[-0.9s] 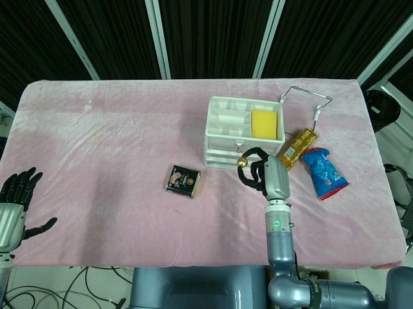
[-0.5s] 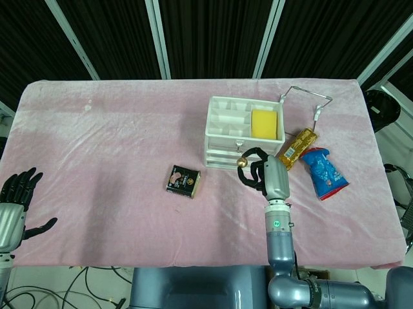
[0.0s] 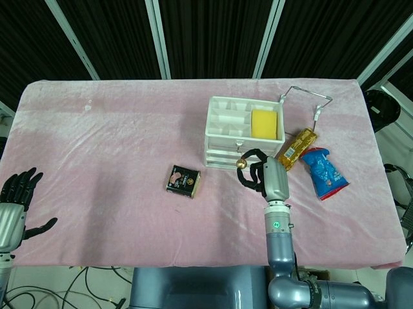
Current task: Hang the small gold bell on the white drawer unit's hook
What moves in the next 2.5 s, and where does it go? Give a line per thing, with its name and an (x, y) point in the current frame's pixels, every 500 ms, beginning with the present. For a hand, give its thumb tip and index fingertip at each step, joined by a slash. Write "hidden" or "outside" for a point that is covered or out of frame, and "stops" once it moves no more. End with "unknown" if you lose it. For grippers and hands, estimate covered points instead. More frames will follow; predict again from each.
small gold bell: (241, 164) (238, 166) (230, 178) (233, 179) (237, 166) (233, 166)
right robot hand: (239, 169)/(243, 157) (236, 171)/(239, 160) (228, 183)/(230, 171) (231, 191)/(235, 168) (243, 201)/(255, 161) (268, 211)/(278, 170)

